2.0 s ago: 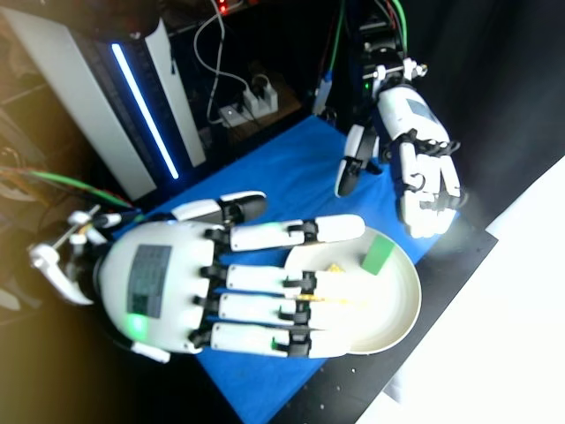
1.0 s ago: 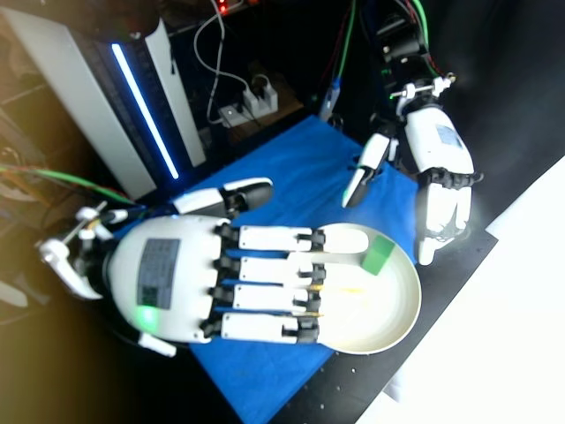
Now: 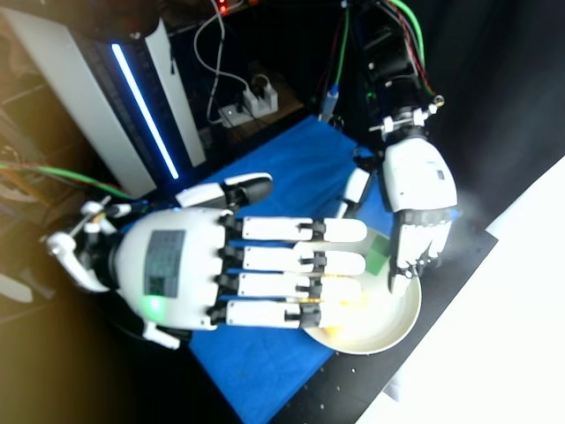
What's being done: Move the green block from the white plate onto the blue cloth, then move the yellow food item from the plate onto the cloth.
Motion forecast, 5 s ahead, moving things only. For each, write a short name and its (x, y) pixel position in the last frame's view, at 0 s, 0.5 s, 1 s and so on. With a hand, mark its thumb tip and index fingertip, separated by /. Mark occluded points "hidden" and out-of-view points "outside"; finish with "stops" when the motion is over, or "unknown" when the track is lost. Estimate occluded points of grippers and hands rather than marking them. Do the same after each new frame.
green block: (378, 254) (377, 254) (376, 254) (369, 244) (372, 238) (362, 197) (350, 184) (338, 178) (326, 172) (324, 176) (324, 180)
left robot hand: (270, 185)/(365, 230) (271, 184)/(365, 227) (272, 183)/(365, 225) (272, 182)/(364, 222) (272, 182)/(363, 221) (272, 178)/(364, 215) stops
right robot hand: (340, 233)/(397, 293) (346, 235)/(390, 288) (351, 236)/(382, 282) (356, 235)/(376, 270) (360, 230)/(373, 259) (352, 191)/(358, 209) (341, 179)/(344, 194) (330, 173)/(331, 188) (318, 167)/(317, 181) (316, 171)/(314, 186) (315, 173)/(313, 192)

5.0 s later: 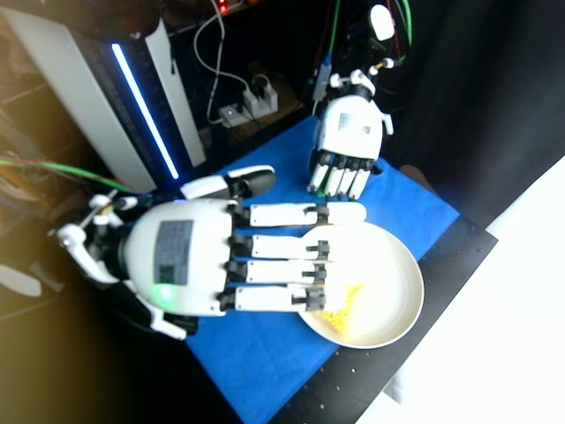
yellow food item: (335, 299) (335, 299) (335, 299) (335, 299) (335, 299) (335, 299) (335, 299) (335, 299) (345, 309) (350, 315) (336, 276)
left robot hand: (273, 176)/(364, 213) (276, 180)/(367, 215) (285, 204)/(374, 235) (305, 241)/(390, 259) (325, 278)/(406, 283) (335, 276)/(412, 278) (339, 274)/(413, 274) (341, 276)/(409, 278) (336, 291)/(383, 293) (336, 298)/(371, 299) (322, 261)/(359, 256)
right robot hand: (315, 173)/(313, 192) (295, 160)/(313, 208) (303, 157)/(336, 212) (329, 165)/(390, 217) (355, 173)/(444, 222) (371, 166)/(484, 208) (376, 164)/(496, 201) (372, 162)/(491, 198) (367, 160)/(483, 195) (363, 161)/(476, 197) (364, 163)/(476, 202)

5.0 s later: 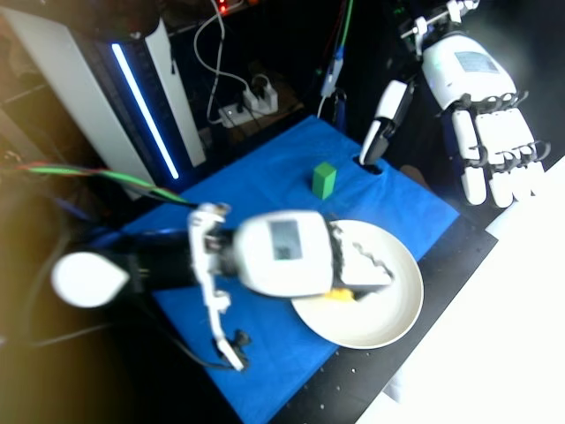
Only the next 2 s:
yellow food item: (336, 276) (284, 228) (259, 217) (246, 213) (246, 213)
left robot hand: (322, 261)/(359, 256) (270, 216)/(305, 203) (246, 204)/(275, 192) (236, 185)/(294, 166) (233, 179)/(301, 165)
right robot hand: (364, 163)/(476, 202) (372, 160)/(486, 196) (367, 161)/(478, 201) (360, 155)/(472, 193) (337, 124)/(460, 145)

